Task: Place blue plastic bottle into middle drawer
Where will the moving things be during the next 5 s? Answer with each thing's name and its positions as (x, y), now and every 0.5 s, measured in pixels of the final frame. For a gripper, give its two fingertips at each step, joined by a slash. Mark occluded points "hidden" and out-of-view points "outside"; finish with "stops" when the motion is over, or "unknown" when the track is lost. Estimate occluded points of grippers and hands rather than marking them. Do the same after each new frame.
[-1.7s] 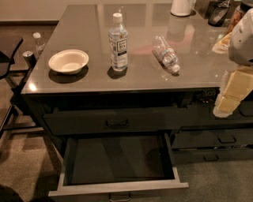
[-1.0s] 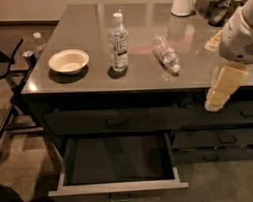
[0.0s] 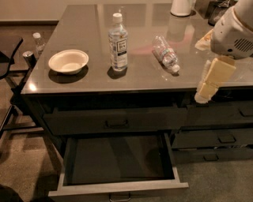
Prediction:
robot gripper: (200, 101)/(197, 46) (184, 91)/(189, 45) (172, 82)/(181, 44) (165, 76)/(177, 42) (158, 71)/(171, 40) (143, 63)/(158, 35) (129, 56)/(144, 30) (121, 53)/(136, 28) (119, 55)/(134, 30) (111, 52)/(127, 29) (105, 49)/(121, 28)

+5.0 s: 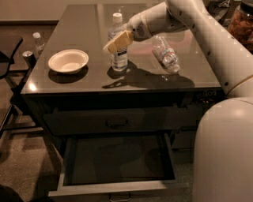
blue-tinted plastic bottle with white label: (118, 45) (116, 44) (116, 44) (117, 44) (121, 45) (125, 46) (131, 48) (138, 53) (144, 62) (148, 81) (148, 97)
robot gripper: (105, 49)/(121, 28) (105, 47)/(114, 33) (105, 45)/(111, 35) (107, 45)/(112, 36) (110, 46)/(116, 36) (113, 47)/(119, 37) (119, 50)/(125, 39) (125, 56)/(132, 44) (130, 65)/(137, 53) (133, 82)/(140, 70) (134, 97)/(140, 86)

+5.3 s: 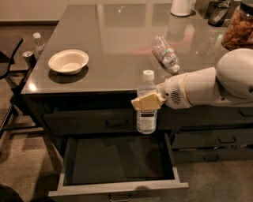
blue-tinted plastic bottle with white label: (147, 105) (141, 124) (137, 136) (136, 139) (135, 142) (135, 144) (135, 146) (133, 147) (130, 148) (129, 149) (129, 150)
robot gripper: (133, 104)/(140, 94) (127, 121)/(134, 112) (125, 133)/(132, 125) (123, 136)/(132, 128) (123, 138)/(132, 131) (123, 139)/(133, 133) (124, 141)/(134, 135) (122, 141)/(134, 137) (121, 142)/(134, 139) (120, 142)/(134, 140) (120, 144)/(134, 142)

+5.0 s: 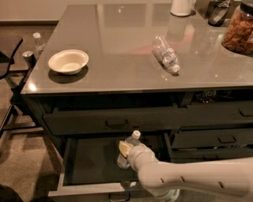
robot gripper: (120, 144)/(134, 142) (121, 145)/(136, 145) (121, 147)/(138, 147) (121, 146)/(138, 147) (121, 146)/(138, 147) (121, 146)/(138, 148) stops

